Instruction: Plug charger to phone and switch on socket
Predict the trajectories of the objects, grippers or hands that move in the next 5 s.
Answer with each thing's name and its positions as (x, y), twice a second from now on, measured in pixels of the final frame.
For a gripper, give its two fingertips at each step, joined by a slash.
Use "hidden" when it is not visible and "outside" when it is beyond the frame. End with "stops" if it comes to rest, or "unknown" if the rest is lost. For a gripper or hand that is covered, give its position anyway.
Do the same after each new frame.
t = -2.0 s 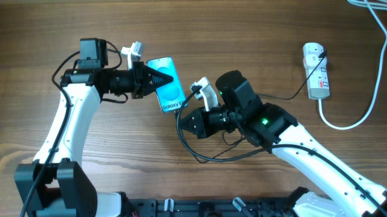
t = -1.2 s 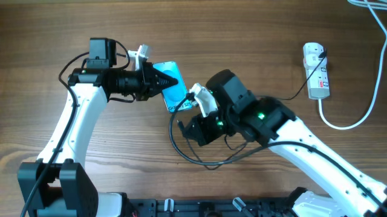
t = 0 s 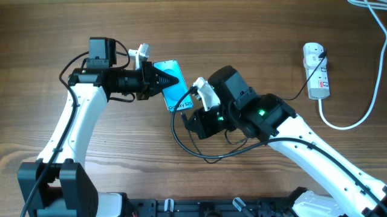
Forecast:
blue Galaxy S25 phone: (173, 86) (173, 86) (173, 86) (174, 86) (173, 86) (173, 87) (180, 84) (183, 84) (194, 98) (192, 108) (192, 109)
black charger cable plug: (184, 118) (184, 117) (183, 117) (183, 117) (183, 117) (182, 118) (185, 120) (186, 121) (198, 127) (197, 134) (197, 135)
robot's left gripper: (176, 81)/(177, 81) (176, 81)/(176, 81) (172, 78)/(172, 78) (178, 81)/(178, 81) (177, 80)/(177, 80) (178, 82)/(178, 82) (184, 79)/(184, 79) (186, 76)/(189, 72) (154, 68)/(166, 59) stops
robot's right gripper: (187, 126)/(187, 125) (185, 123)/(185, 123) (181, 117)/(182, 117) (182, 123)/(194, 120) (181, 124)/(182, 124) (172, 114)/(191, 109) (187, 95)/(192, 92) (186, 95)/(186, 95) (199, 110)/(200, 110) (193, 115)/(195, 116) (190, 115)/(199, 116)

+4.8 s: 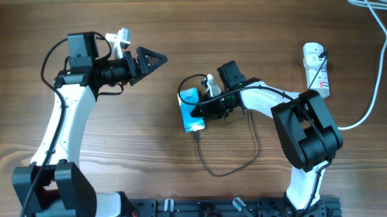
robot's right gripper: (193, 115)/(198, 116) (189, 112)/(202, 113) (188, 109)/(209, 110) (212, 99)/(239, 98) (269, 50)/(300, 60) (352, 49)/(373, 74) (327, 71)/(346, 91) (327, 69)/(347, 89) (325, 69)/(345, 88) (325, 76)/(348, 93) (322, 69)/(349, 80)

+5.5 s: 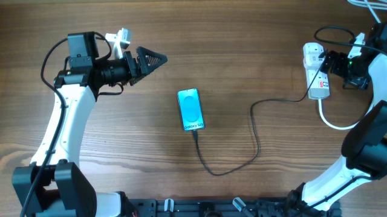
robot's right gripper: (322, 69)/(348, 80) (322, 69)/(348, 80) (322, 67)/(349, 78) (359, 38)/outside (365, 40)/outside (365, 40)/outside (365, 40)/outside (365, 40)/outside (354, 43)/outside (305, 39)/(342, 42) (302, 39)/(339, 41)

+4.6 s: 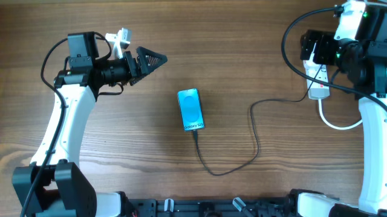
robot's left gripper: (154, 68)/(165, 59) (154, 68)/(165, 59) (154, 68)/(165, 59) (154, 68)/(165, 59) (153, 68)/(165, 59) (153, 68)/(165, 59) (153, 68)/(165, 59) (153, 68)/(165, 59) (153, 68)/(165, 59) (149, 84)/(173, 78) (171, 92)/(196, 97)
robot's right gripper: (302, 39)/(339, 41) (302, 39)/(339, 41) (302, 39)/(339, 41) (300, 40)/(336, 43) (275, 61)/(306, 55) (268, 109)/(297, 105) (271, 114)/(303, 108) (264, 117)/(294, 109) stops

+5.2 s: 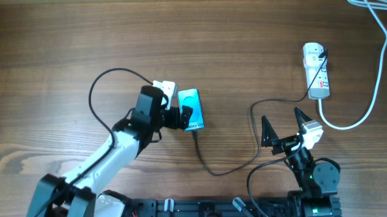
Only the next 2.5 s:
robot's left gripper: (167, 105)/(192, 110) (155, 114)/(180, 121) (137, 124)/(163, 129) (130, 114)/(158, 123) stops

